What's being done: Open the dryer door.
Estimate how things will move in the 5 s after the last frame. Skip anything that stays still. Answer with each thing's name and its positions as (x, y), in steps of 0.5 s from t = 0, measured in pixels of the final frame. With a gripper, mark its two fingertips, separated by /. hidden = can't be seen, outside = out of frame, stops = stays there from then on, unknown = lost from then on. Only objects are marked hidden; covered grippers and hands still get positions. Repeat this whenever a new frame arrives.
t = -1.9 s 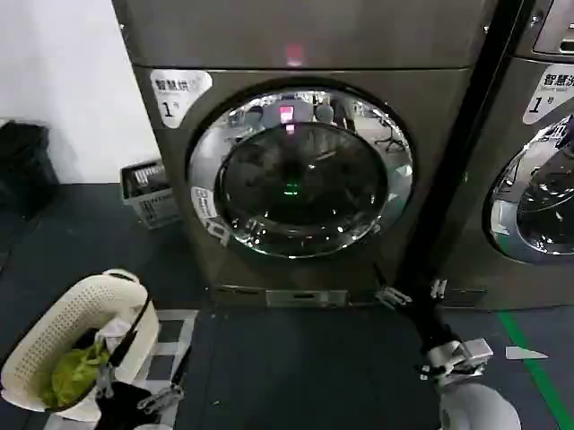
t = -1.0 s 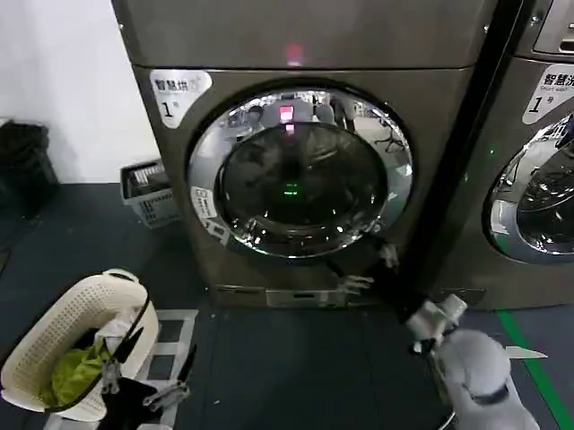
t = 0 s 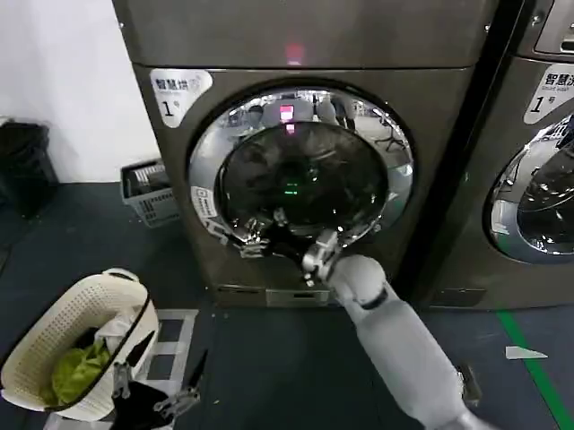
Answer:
round chrome and glass dryer door: (300, 173) (300, 173) (299, 173) (298, 182) (296, 194) (296, 209) (301, 219) (306, 224) (308, 227) (309, 228) (340, 239)
left gripper: (154, 331)/(207, 349) (158, 335)/(211, 355) (163, 340)/(215, 360) (157, 333)/(206, 355) (142, 322)/(187, 346) (117, 307)/(158, 329) (110, 280)/(147, 298) (128, 249)/(159, 267) (166, 237)/(192, 260) (204, 240)/(222, 269) (253, 254)/(268, 291)
right gripper: (222, 233)/(257, 210) (207, 236)/(237, 205) (192, 239)/(218, 202) (191, 262)/(214, 219) (193, 291)/(213, 240) (205, 323)/(221, 265) (234, 346)/(237, 284) (264, 361)/(254, 298) (308, 347)/(301, 286) (382, 317)/(387, 265) outside

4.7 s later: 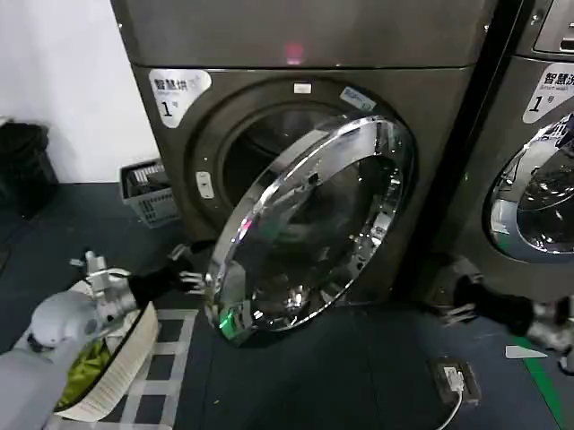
round chrome and glass dryer door: (309, 228) (361, 246) (413, 265) (465, 283) (505, 283) (527, 265) (527, 237) (522, 219) (523, 222) stops
left gripper: (218, 242)/(232, 275) (277, 262)/(291, 302) (336, 281)/(350, 329) (396, 301)/(409, 356) (450, 286)/(468, 339) (481, 263)/(505, 313) (485, 245)/(513, 291) (465, 234)/(494, 274) (461, 234)/(491, 276) (398, 247)/(421, 292) (335, 261)/(351, 308)

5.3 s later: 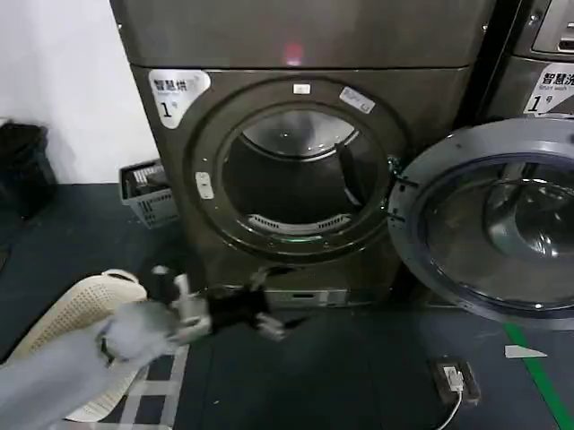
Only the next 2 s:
left gripper: (298, 269)/(309, 317) (194, 296)/(198, 344) (101, 321)/(98, 368) (54, 330)/(46, 379) (37, 329)/(30, 377)

